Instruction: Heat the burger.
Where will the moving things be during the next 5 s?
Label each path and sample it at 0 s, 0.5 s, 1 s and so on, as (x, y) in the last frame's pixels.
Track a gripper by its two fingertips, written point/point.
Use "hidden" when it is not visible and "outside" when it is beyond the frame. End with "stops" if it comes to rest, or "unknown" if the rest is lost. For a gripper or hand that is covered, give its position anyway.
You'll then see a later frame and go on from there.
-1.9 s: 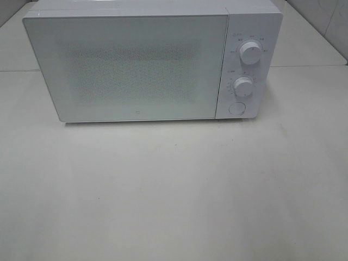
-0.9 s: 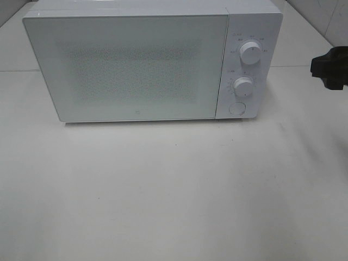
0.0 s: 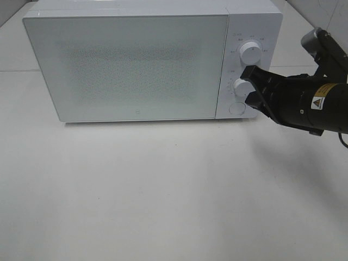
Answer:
white microwave door: (132, 69) (132, 69) (132, 69) (132, 69) (132, 69) (132, 69) (132, 69) (132, 69) (132, 69) (131, 73) (117, 94)
right gripper: (245, 77)/(246, 99) (244, 88)/(244, 92) (250, 103)/(251, 107) (256, 116)/(256, 120) (249, 109)/(250, 113) (243, 109)/(243, 113) (240, 108)/(240, 112) (237, 107)/(237, 111) (236, 106)/(236, 110) stops

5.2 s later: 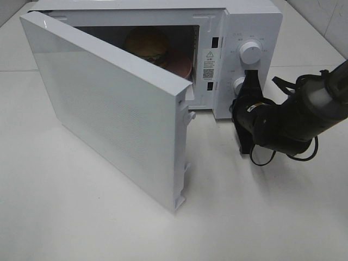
white microwave door: (109, 105) (86, 120) (83, 121) stops
right gripper: (234, 105)/(234, 109) (234, 106)/(234, 110) (235, 109)/(236, 113) (236, 113)/(237, 116) (234, 117)/(236, 120) (233, 121)/(235, 125) (246, 127)/(248, 131) (274, 124)/(274, 131) (291, 114)/(291, 132) (277, 104)/(275, 137) (236, 85)/(234, 125)

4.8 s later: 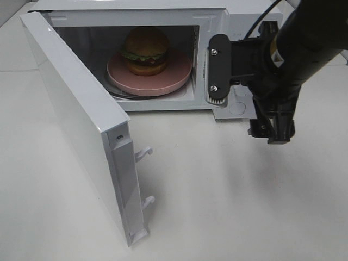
pink plate: (150, 71) (150, 71) (150, 71) (150, 71) (150, 71) (150, 71) (150, 71) (150, 73) (150, 76) (150, 81) (147, 77)
burger with lettuce: (146, 51) (146, 51) (146, 51) (146, 51) (146, 51) (146, 51) (146, 51) (146, 53) (146, 55) (144, 60) (139, 55)
right gripper: (254, 91)/(252, 133) (211, 78)/(209, 117) (181, 73)/(180, 110) (161, 71)/(159, 107) (156, 71)/(154, 103) (153, 76)/(151, 102) (152, 86)/(151, 97) (152, 91)/(152, 97) (153, 93)/(153, 100) (158, 97)/(159, 103) (162, 92)/(164, 98)

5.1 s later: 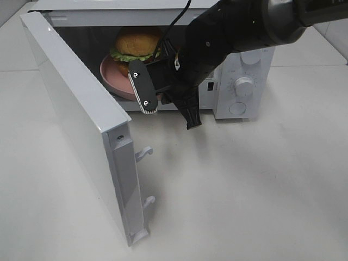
pink plate: (146, 76) (148, 87) (153, 92) (169, 94) (200, 97) (243, 102) (285, 100) (333, 109) (346, 104) hidden hidden
burger with lettuce: (138, 54) (138, 65) (143, 69) (161, 68) (194, 67) (238, 71) (284, 67) (335, 83) hidden hidden hidden
right gripper: (163, 91)/(165, 97) (170, 102)/(172, 108) (182, 106)/(185, 113) (205, 108)/(208, 115) (242, 111)/(244, 119) (289, 118)/(291, 126) (336, 116)/(339, 125) (347, 125)/(347, 134) outside outside (347, 173)/(347, 180)

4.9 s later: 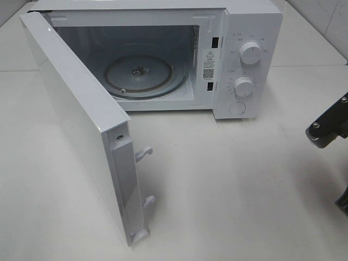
right gripper: (347, 171)/(347, 178) (347, 178)/(347, 185) (347, 185)/(347, 191) (347, 183)/(347, 198) (347, 181)/(346, 204) outside outside outside outside outside outside

